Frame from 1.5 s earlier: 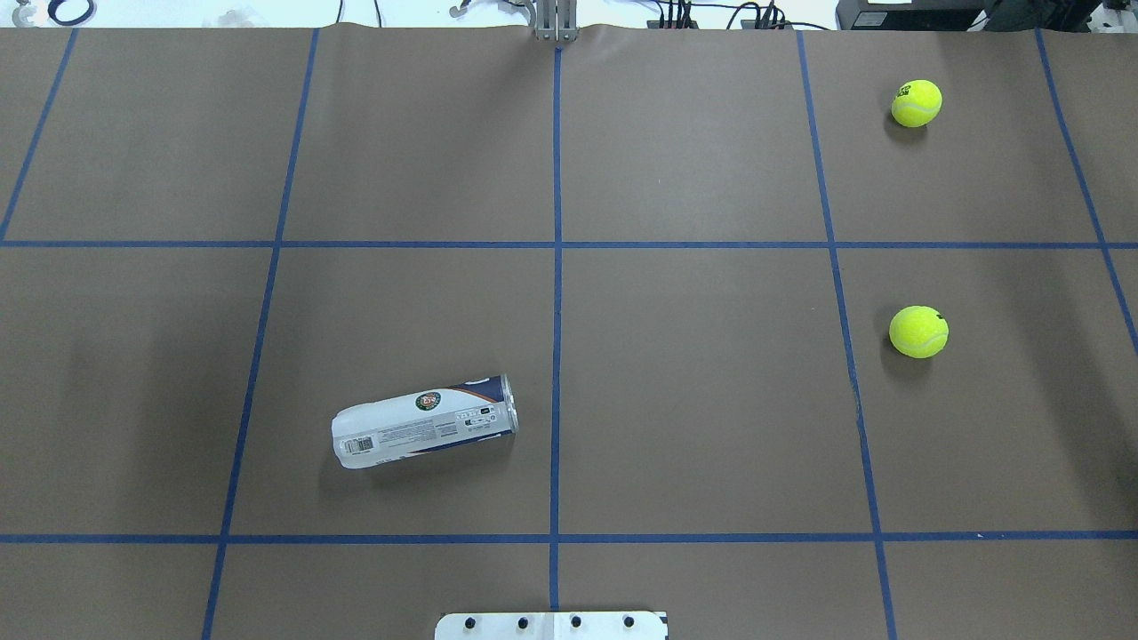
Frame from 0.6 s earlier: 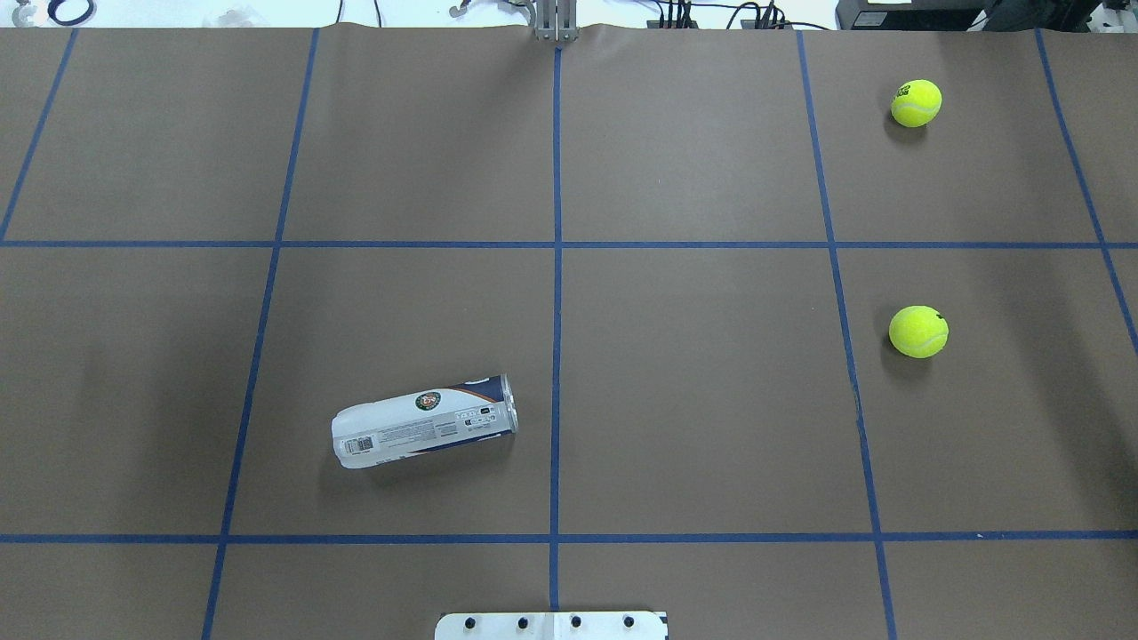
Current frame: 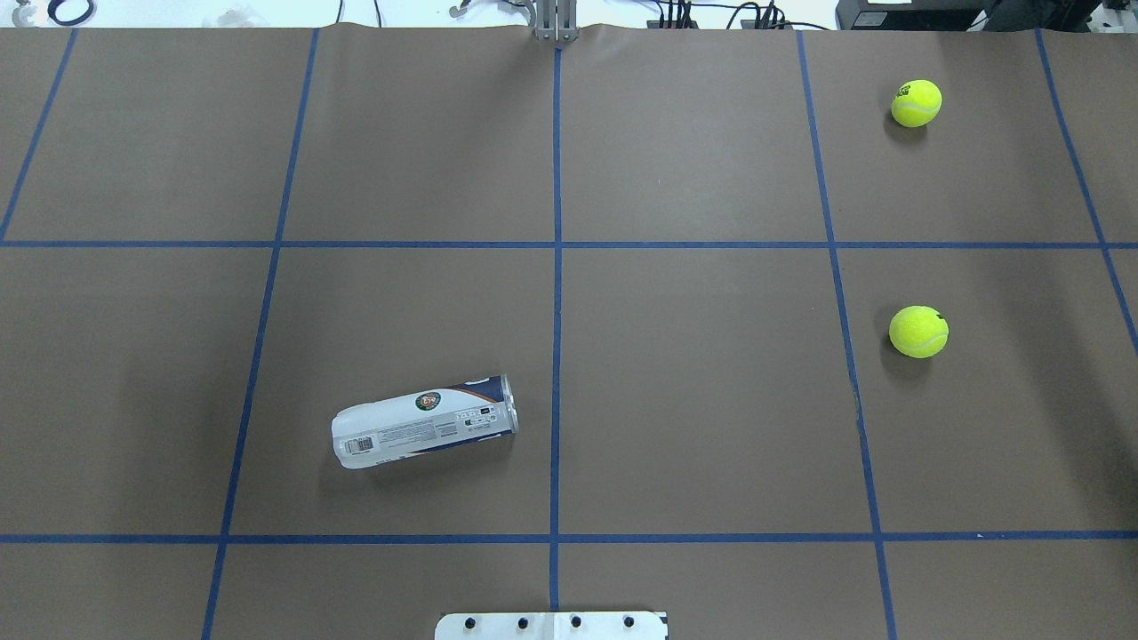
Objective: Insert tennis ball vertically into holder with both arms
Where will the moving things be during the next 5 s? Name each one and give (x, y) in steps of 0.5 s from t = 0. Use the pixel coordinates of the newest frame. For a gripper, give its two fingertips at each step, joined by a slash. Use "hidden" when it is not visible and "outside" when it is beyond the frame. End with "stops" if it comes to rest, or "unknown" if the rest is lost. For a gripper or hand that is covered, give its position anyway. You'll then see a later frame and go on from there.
robot's left gripper: outside outside outside/(21, 180) (208, 181)/(240, 220) (392, 236)/(412, 287) (491, 270)/(506, 332) (530, 312)/(546, 376) (520, 328)/(534, 394) (503, 337)/(515, 403) (501, 356)/(512, 423) (498, 351)/(506, 418)

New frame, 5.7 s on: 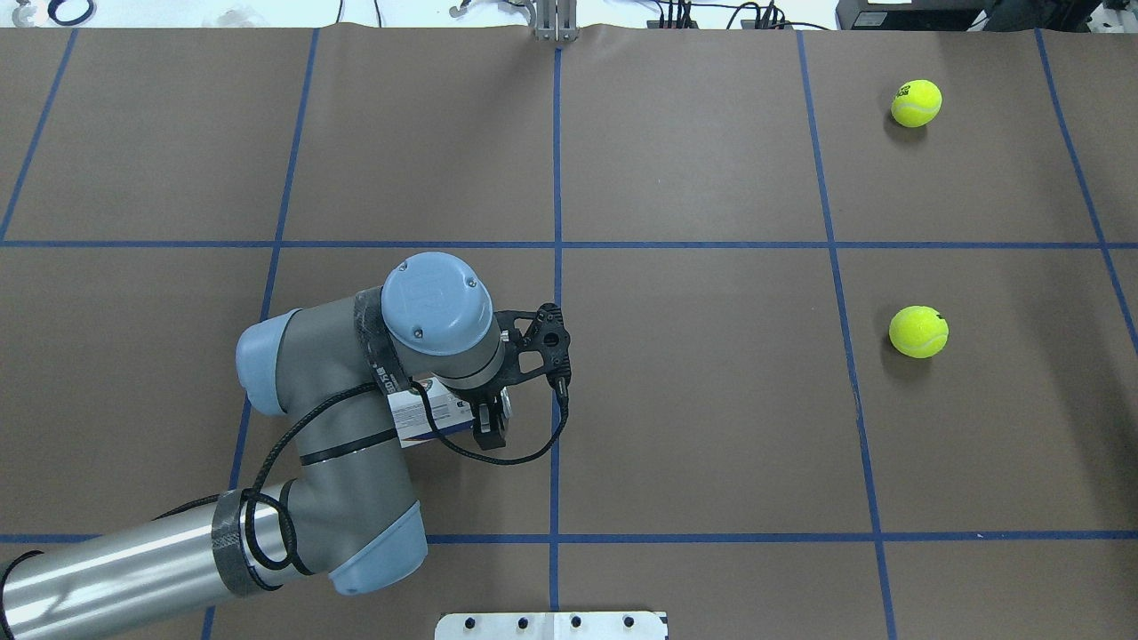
white tennis ball can: (421, 416) (421, 418) (420, 420) (422, 420) (425, 418) (421, 405) (465, 361) (525, 307) (584, 266) (585, 281) (586, 294)
robot's left gripper: (487, 361)/(494, 428) (493, 372)/(502, 439) (489, 374)/(503, 439) (487, 372)/(506, 435) (491, 370)/(509, 433) (491, 361)/(505, 414) (513, 312)/(529, 370) (580, 227)/(610, 290) (598, 197)/(631, 254) (578, 206)/(611, 260) (585, 233)/(618, 289)
robot's right gripper: outside outside outside outside outside outside outside outside (1113, 275)/outside (1008, 278)/(1066, 273) (940, 306)/(1000, 299)

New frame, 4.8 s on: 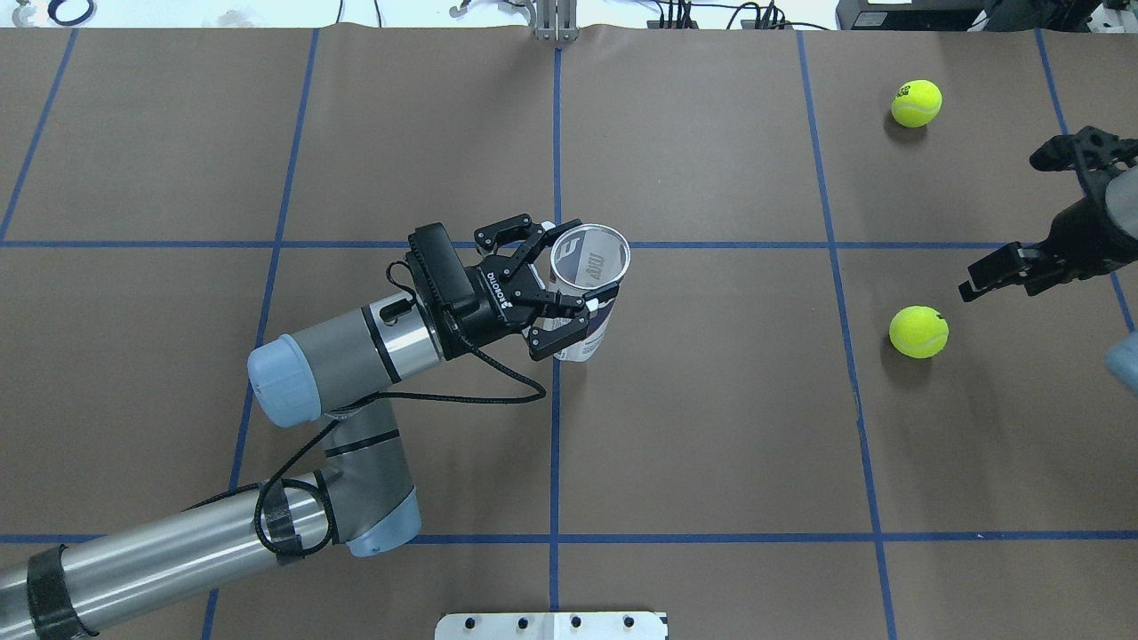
white tennis ball can: (585, 292) (589, 299) (589, 299) (589, 299) (591, 306) (592, 322) (590, 333) stops
yellow tennis ball: (918, 331) (918, 331) (918, 331) (920, 333) (891, 297) (805, 227) (739, 199) (680, 214) (627, 232) (603, 257) (583, 284)
robot's left gripper: (582, 227)/(615, 282) (586, 237)/(619, 292) (586, 237)/(619, 292) (586, 237)/(619, 292) (588, 243)/(621, 299) (591, 262)/(624, 318) (589, 274)/(622, 329) stops
robot's right gripper: (964, 294)/(1024, 288) (908, 322)/(970, 312) (887, 328)/(946, 317) (893, 336)/(936, 327) (866, 300)/(910, 294) (770, 218)/(819, 221) (708, 184)/(760, 196) (642, 187)/(696, 206) (595, 220)/(651, 240) (563, 249)/(620, 269) (550, 270)/(620, 291)

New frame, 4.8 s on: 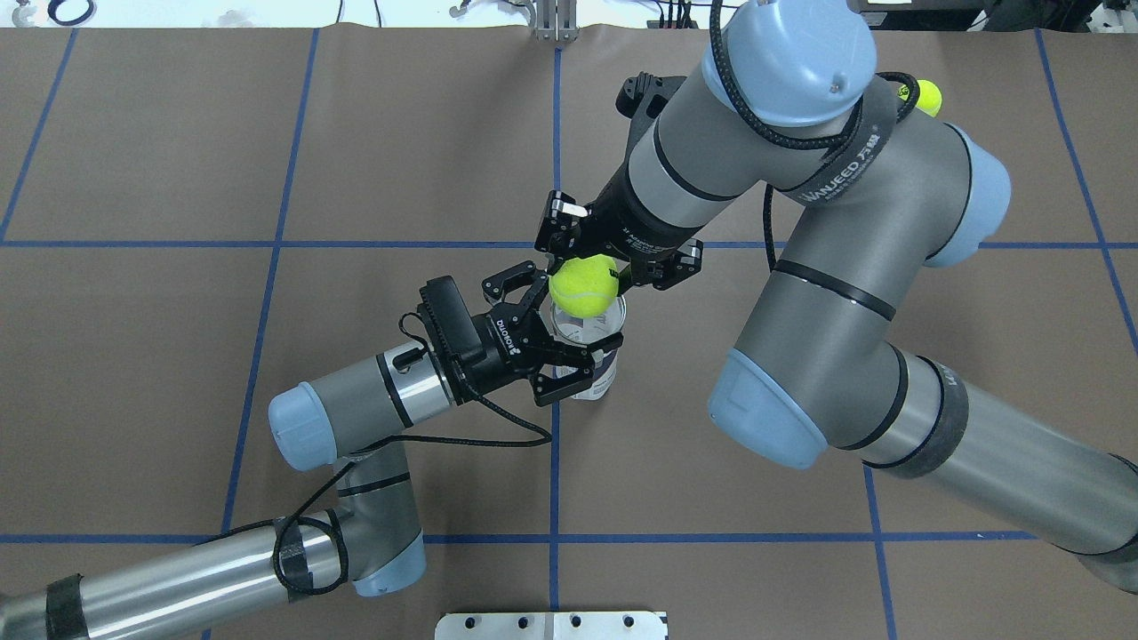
yellow tennis ball: (916, 103) (916, 103) (916, 103) (916, 103) (916, 103) (916, 103) (916, 103) (916, 103) (916, 103) (916, 103) (896, 87)
robot's right gripper: (554, 270)/(612, 288) (548, 269)/(630, 293) (598, 246)/(677, 273) (727, 179)/(802, 198) (855, 126)/(923, 130) (904, 101)/(968, 100) (897, 84)/(958, 91) (891, 94)/(950, 99) (888, 96)/(946, 101) (891, 100)/(939, 105) (878, 81)/(920, 87)

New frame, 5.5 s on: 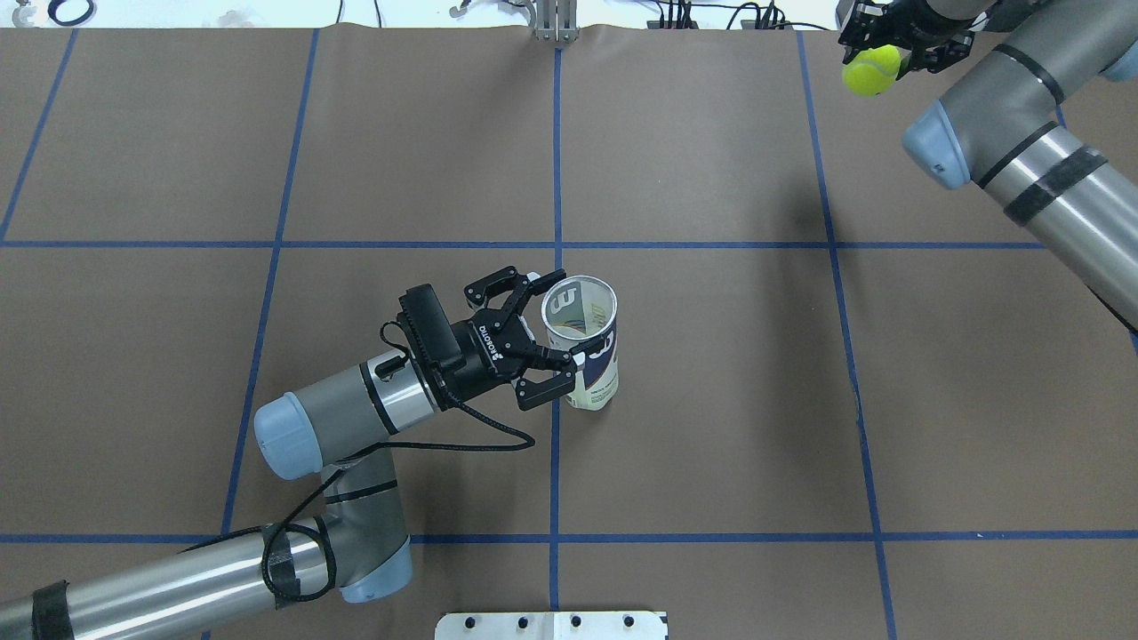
yellow tennis ball: (871, 68) (781, 128) (699, 200) (654, 238) (608, 276) (590, 304) (592, 325) (595, 346) (596, 356) stops
robot's left gripper: (569, 280)/(605, 340) (581, 297)/(617, 359) (586, 303)/(622, 365) (587, 304)/(622, 366) (587, 303)/(623, 366) (587, 301)/(623, 363) (587, 301)/(623, 363) (587, 296)/(625, 362) (540, 268)/(581, 335) (423, 174)/(472, 227) (334, 82)/(385, 107)
robot's right gripper: (832, 63)/(878, 80) (749, 118)/(797, 149) (664, 187)/(715, 226) (585, 249)/(639, 288) (562, 269)/(615, 304) (565, 271)/(626, 311) (565, 276)/(636, 323) (614, 242)/(687, 292) (681, 207)/(754, 249) (756, 171)/(830, 198) (861, 126)/(939, 133)

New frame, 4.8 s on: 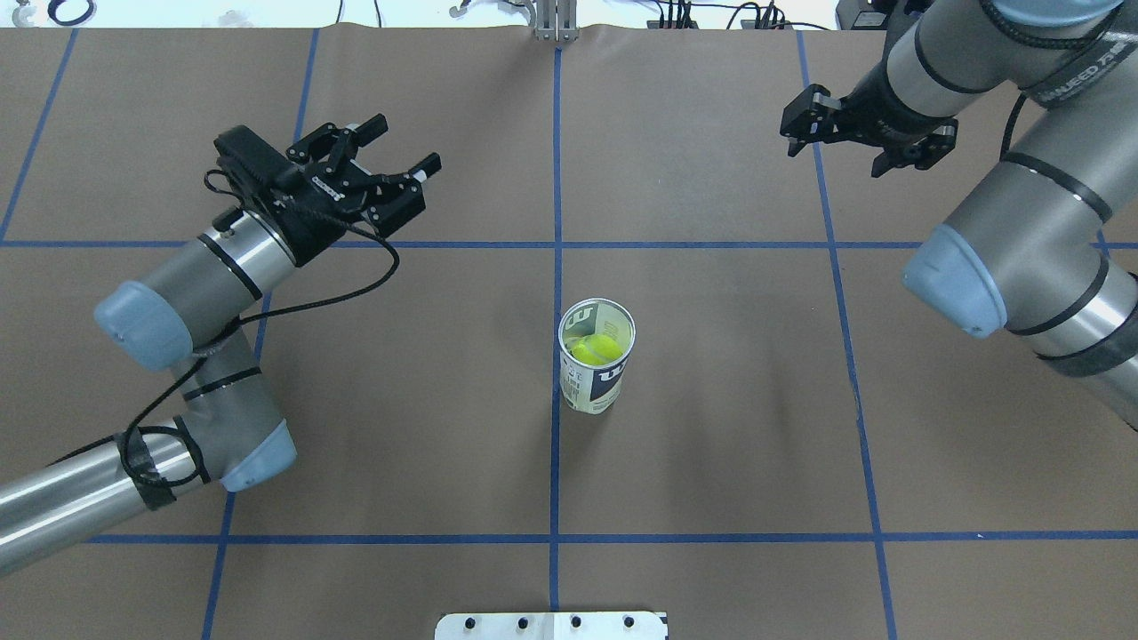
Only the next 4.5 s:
robot's left gripper: (361, 101)/(414, 132) (245, 43)/(300, 63) (125, 38)/(173, 43) (10, 67)/(70, 64) outside outside outside outside outside outside
robot's right gripper: (822, 140)/(899, 153) (933, 106)/(1012, 106) (1036, 123)/(1115, 122) outside outside outside outside outside stops

